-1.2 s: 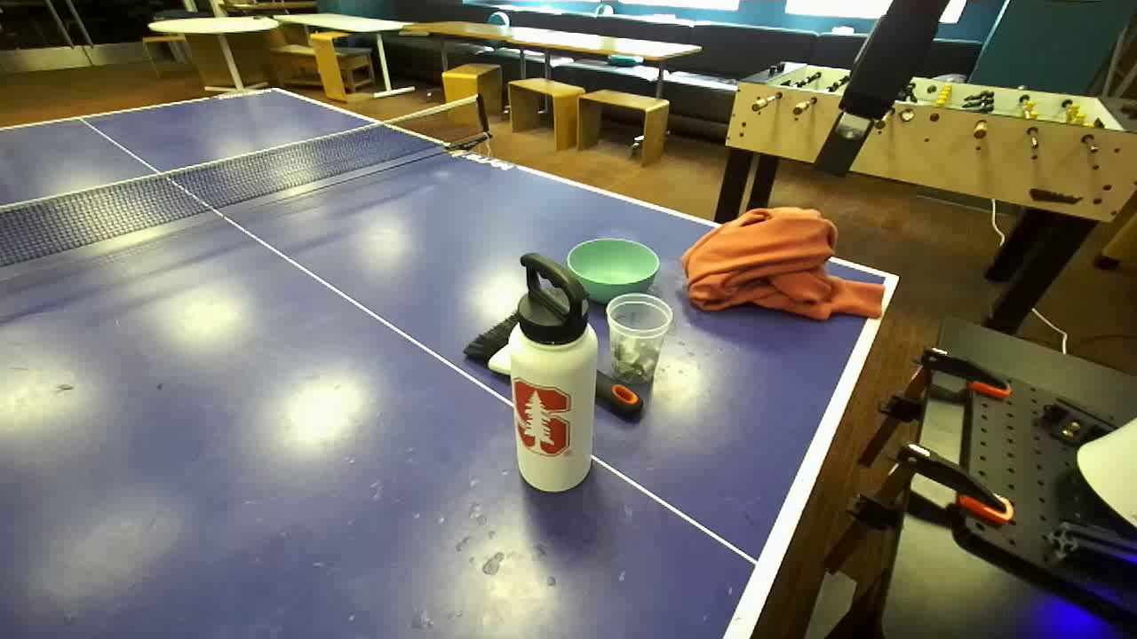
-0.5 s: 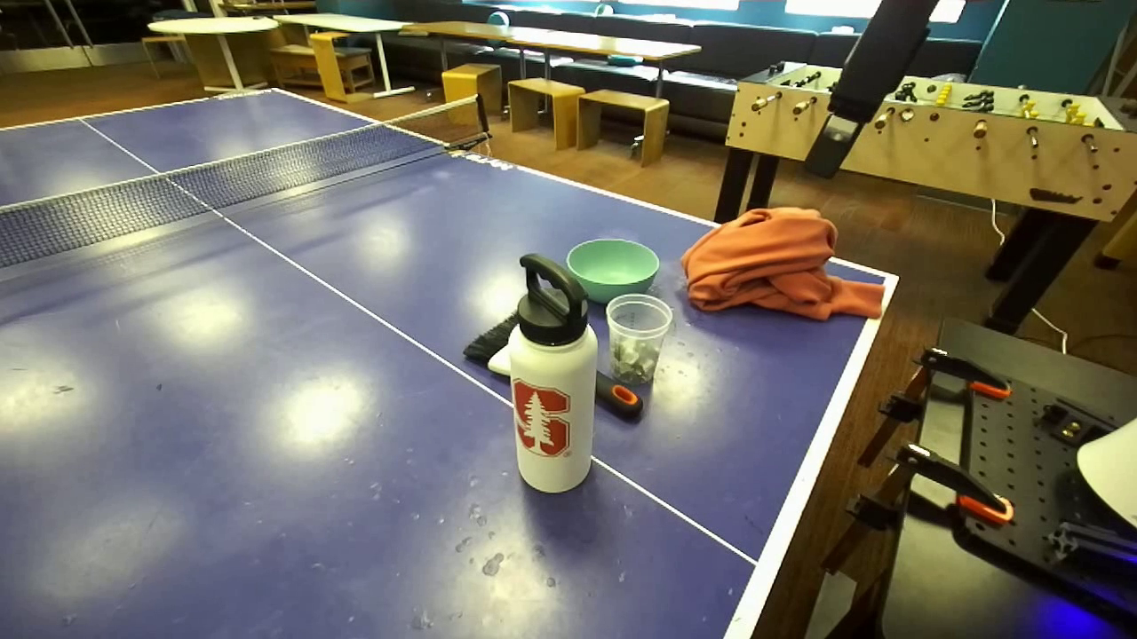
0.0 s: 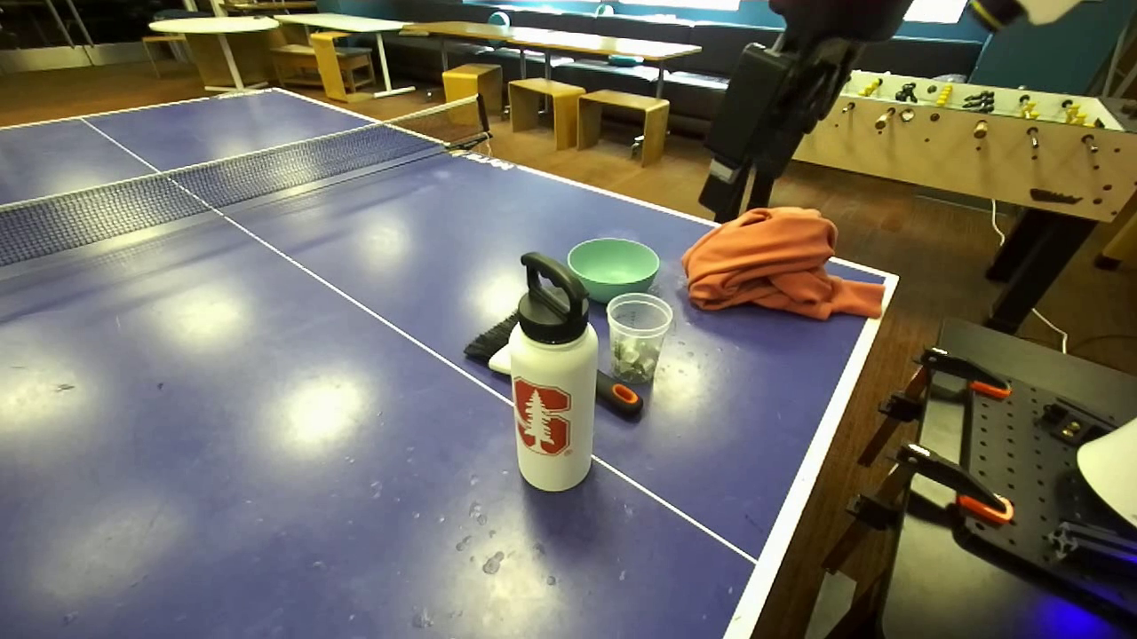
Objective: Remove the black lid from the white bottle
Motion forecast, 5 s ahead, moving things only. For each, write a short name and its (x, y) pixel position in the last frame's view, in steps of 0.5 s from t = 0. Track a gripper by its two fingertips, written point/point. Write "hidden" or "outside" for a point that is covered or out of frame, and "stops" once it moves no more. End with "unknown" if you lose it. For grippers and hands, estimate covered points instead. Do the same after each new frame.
black bottle lid: (552, 304) (552, 304) (552, 304) (552, 304) (552, 304) (549, 300) (541, 292) (527, 281) (506, 268) (545, 300) (623, 362)
gripper: (763, 173)/(715, 206) (668, 195)/(593, 219) (626, 226)/(545, 253) (627, 229)/(549, 255) (618, 255)/(543, 283) (580, 287)/(547, 300) (567, 290)/(550, 297) (548, 252)/(529, 257) (536, 221)/(516, 227) (572, 302)/(554, 314) (674, 382)/(661, 396)

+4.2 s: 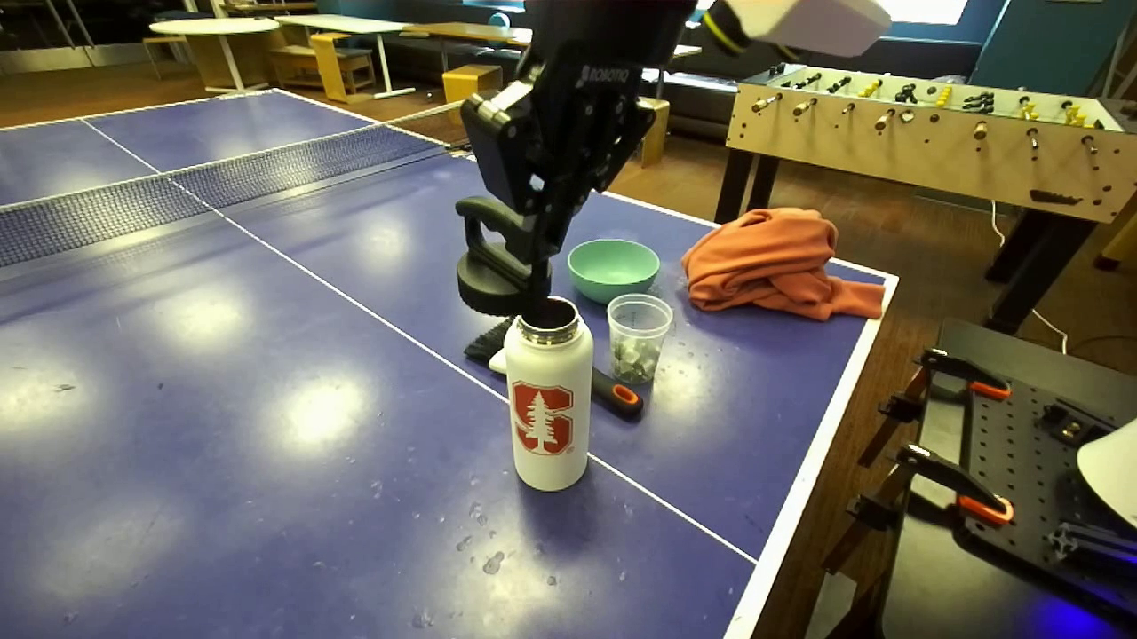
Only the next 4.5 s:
black bottle lid: (497, 263) (576, 325) (655, 387) (712, 432) (721, 443) (704, 447) (691, 470) (688, 486) stops
gripper: (538, 246)/(518, 253) (610, 335)/(594, 348) (707, 403)/(696, 417) (756, 422)/(746, 434) (755, 441)/(744, 450) (734, 441)/(721, 447) (712, 471)/(699, 477) (718, 471)/(676, 494) (762, 410)/(718, 456) (769, 303)/(732, 345)

